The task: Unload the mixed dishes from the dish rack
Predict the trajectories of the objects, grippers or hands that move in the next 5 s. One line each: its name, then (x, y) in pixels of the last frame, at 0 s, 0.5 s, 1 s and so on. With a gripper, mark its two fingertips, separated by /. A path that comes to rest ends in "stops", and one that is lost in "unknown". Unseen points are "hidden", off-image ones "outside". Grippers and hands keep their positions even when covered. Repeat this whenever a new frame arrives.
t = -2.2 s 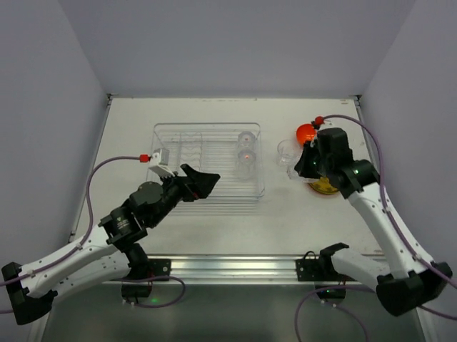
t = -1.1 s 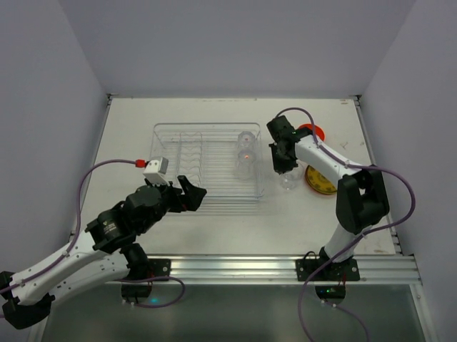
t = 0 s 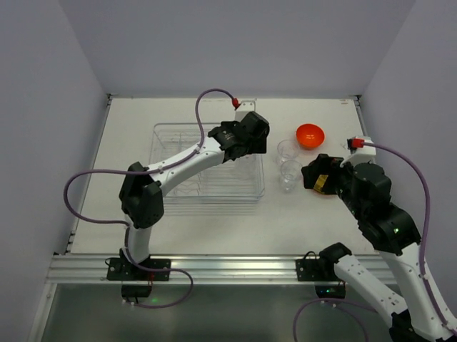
clear drinking glass: (246, 164) (246, 164) (245, 164) (240, 163) (254, 169) (257, 179) (264, 183) (277, 182) (298, 176) (300, 192) (295, 196)
robot's left gripper: (234, 145)/(259, 145) (235, 155)/(258, 155) (237, 160)/(255, 161) (221, 168)/(239, 167) (242, 165)/(253, 170) (246, 175)/(249, 180) (255, 181)/(256, 187) (238, 167)/(250, 169) (166, 180)/(193, 176) (151, 189)/(180, 188) (150, 188)/(178, 187)
robot's right gripper: (304, 168)/(331, 170) (300, 175)/(326, 175) (299, 176)/(325, 176) (293, 179)/(317, 177) (264, 195)/(271, 182) (276, 196)/(281, 180) (266, 197)/(267, 195) (277, 188)/(278, 188) (292, 181)/(292, 181) (290, 195)/(291, 195) (284, 196)/(284, 196)

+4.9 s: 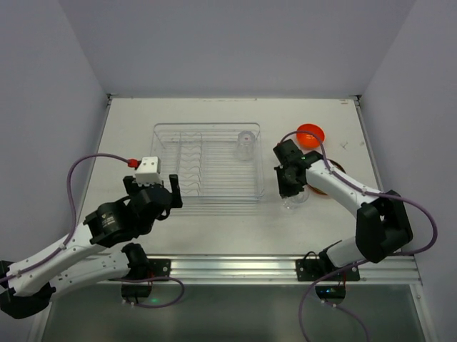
clear drinking glass: (246, 145) (246, 145) (246, 145) (246, 145) (246, 145) (246, 145) (246, 145) (239, 144) (259, 181) (265, 188) (270, 192)
robot's left gripper: (150, 189)/(178, 188) (150, 189)/(178, 188) (161, 189)/(188, 189) (219, 151)/(245, 150) (236, 138)/(258, 139) (234, 141)/(256, 142) (235, 144)/(252, 145) (229, 141)/(247, 142) (254, 179)/(260, 185) (262, 190)/(262, 192) (264, 194)/(265, 196)
robot's right gripper: (284, 196)/(284, 196) (280, 196)/(285, 196) (277, 185)/(295, 185) (291, 176)/(317, 177) (295, 182)/(319, 180) (295, 185)/(319, 182) (294, 186)/(317, 183) (284, 189)/(305, 185) (267, 210)/(269, 194) (271, 208)/(272, 200) (271, 201)/(271, 201)

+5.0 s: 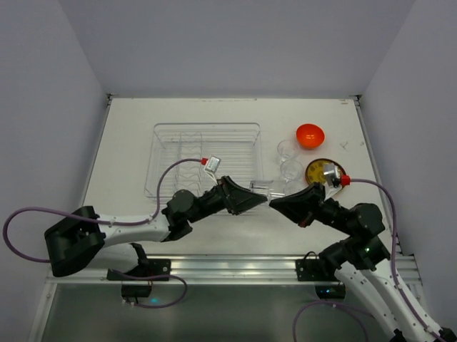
clear drinking glass: (268, 192) (301, 197) (305, 215) (296, 221) stops
robot's left gripper: (264, 194)/(265, 196) (196, 183)/(211, 180) (155, 191)/(183, 189) (146, 191)/(173, 188) (144, 192)/(172, 189) (144, 192)/(171, 189) (144, 192)/(171, 188) (142, 190)/(170, 185) (128, 169)/(156, 160) (87, 181)/(118, 171) unknown
robot's right gripper: (271, 201)/(271, 201) (296, 193)/(296, 193) (293, 216)/(293, 216) (281, 221)/(282, 221) (282, 217)/(284, 217) (283, 219)/(289, 219) (277, 213)/(295, 214) (292, 170)/(320, 171) (323, 169)/(353, 174) (357, 192)/(388, 198) unknown

